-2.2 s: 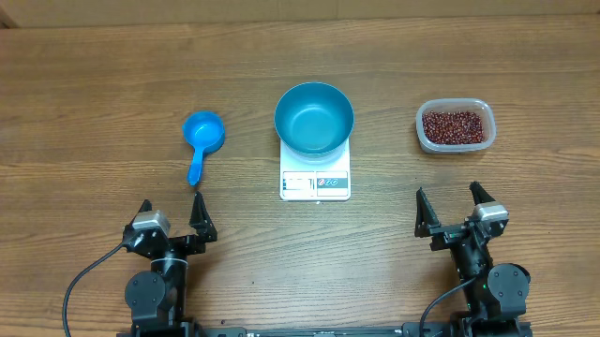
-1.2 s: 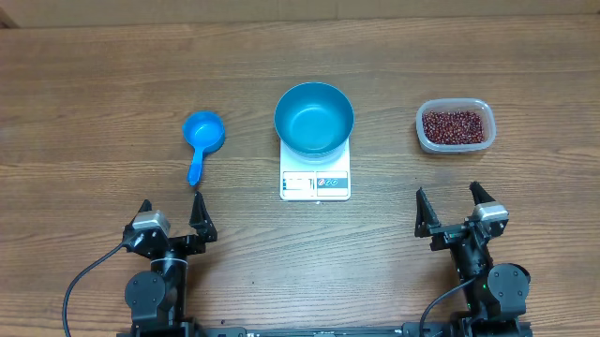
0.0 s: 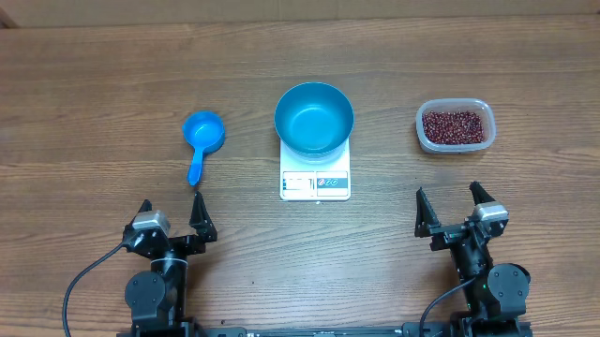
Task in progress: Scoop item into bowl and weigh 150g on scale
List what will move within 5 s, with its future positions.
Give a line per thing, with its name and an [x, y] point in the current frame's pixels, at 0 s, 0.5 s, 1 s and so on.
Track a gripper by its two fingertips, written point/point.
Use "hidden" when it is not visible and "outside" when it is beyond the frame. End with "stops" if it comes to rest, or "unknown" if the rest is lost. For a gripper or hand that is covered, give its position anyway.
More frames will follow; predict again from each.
robot's left gripper: [150, 201]/[198, 194] [150, 201]/[198, 194] [150, 201]/[198, 194] [137, 191]/[188, 184] [157, 195]/[206, 193] [154, 159]/[201, 151] [164, 152]/[208, 142] [175, 152]/[218, 152] [179, 157]/[221, 161] [189, 155]/[213, 155] [197, 154]/[206, 153]

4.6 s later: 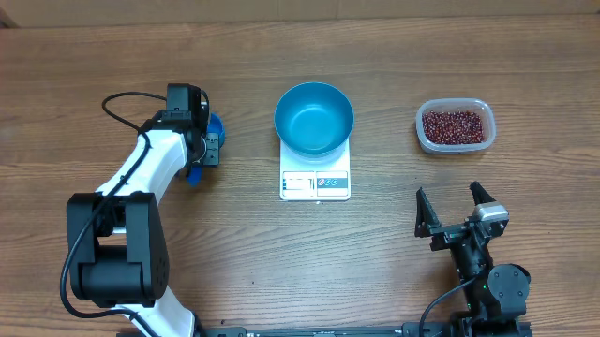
blue measuring scoop: [202, 140] [201, 140] [209, 122] [228, 108] [256, 110] [283, 106] [294, 105] [293, 109] [292, 112] hidden hidden
robot's left gripper: [191, 154]/[212, 154] [198, 153]/[205, 153] [203, 151]/[208, 150] [235, 123]/[240, 120] [262, 125]/[266, 120] [286, 123]/[290, 118] [296, 112]/[301, 108] [294, 120]/[298, 115] [295, 122]/[299, 118] [297, 125]/[301, 120] [291, 132]/[307, 114]
robot's right gripper: [421, 192]/[470, 183] [421, 192]/[470, 183] [421, 192]/[470, 183] [410, 196]/[456, 183] [392, 216]/[400, 210] [390, 217]/[399, 209] [371, 174]/[393, 167] [306, 156]/[335, 147] [301, 132]/[318, 130] [303, 128]/[312, 128] [306, 135]/[306, 135]

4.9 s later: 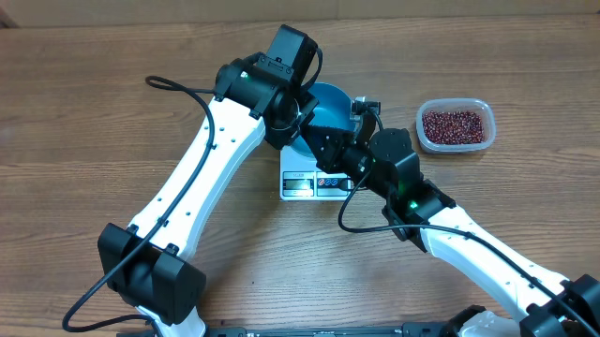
blue measuring scoop: hidden hidden [392, 114] [427, 128] [456, 129] [476, 115] [483, 102] [484, 95] stops
robot's left gripper: [296, 126]/[301, 120] [261, 100]/[308, 73] [245, 100]/[302, 103] [256, 132]/[305, 140] [300, 163]/[301, 163] [324, 178]/[324, 178] [326, 173]/[327, 173] [323, 183]/[323, 183] [322, 186]/[322, 187] [323, 182]/[323, 182] [322, 181]/[323, 182]
robot's right gripper: [306, 131]/[306, 131] [348, 131]/[348, 131] [411, 146]/[411, 146] [438, 171]/[438, 171] [463, 168]/[463, 168] [478, 154]/[479, 154] [483, 136]/[483, 136] stops

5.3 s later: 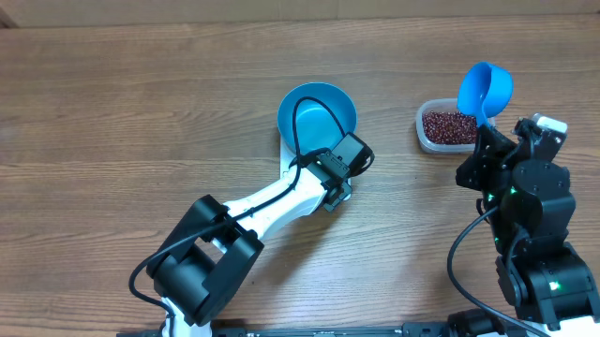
blue measuring scoop: [485, 94] [484, 96] [482, 103] [482, 104] [481, 105] [455, 104] hidden hidden hidden hidden hidden
robot's left gripper: [322, 181]/[323, 181] [316, 180]/[316, 180] [324, 146]/[324, 146] [284, 172]/[284, 172] [254, 153]/[292, 176] stops
robot's right gripper: [484, 131]/[484, 131] [484, 131]/[484, 131] [482, 139]/[482, 139] [481, 139]/[481, 139] [481, 139]/[481, 139] [461, 136]/[461, 136] [478, 108]/[478, 108] [479, 123]/[479, 123] [476, 126]/[476, 126] [461, 134]/[461, 134] [448, 139]/[448, 139]

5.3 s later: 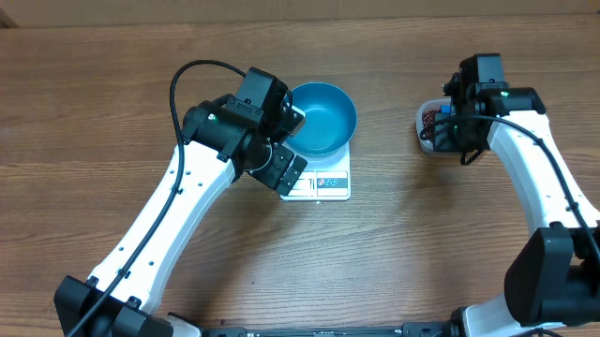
robot's right gripper: [444, 142]/[444, 142] [445, 144]/[445, 144] [441, 147]/[441, 147] [452, 147]/[452, 147] [456, 148]/[456, 148] [450, 149]/[450, 149] [459, 147]/[459, 147] [457, 145]/[457, 145] [471, 144]/[471, 144] [477, 142]/[477, 142] [473, 149]/[473, 149]

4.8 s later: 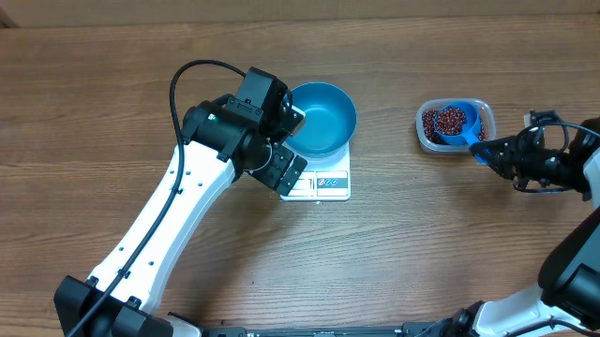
blue measuring scoop: [459, 126] [459, 116] [421, 108] [358, 102] [339, 104] [335, 105] [335, 104] [335, 103] [336, 101] [332, 100] [327, 100]
portion of red beans: [450, 121] [450, 110] [411, 103] [347, 99] [331, 104] [325, 105] [321, 116] [317, 127] [315, 130] stops
robot's right gripper: [472, 150]/[472, 150] [473, 143]/[473, 143] [447, 135]/[447, 135] [379, 131]/[379, 131] [363, 129]/[363, 129] [354, 124]/[354, 124] [350, 131]/[350, 131] [349, 127]/[349, 127] [350, 119]/[350, 119] stops

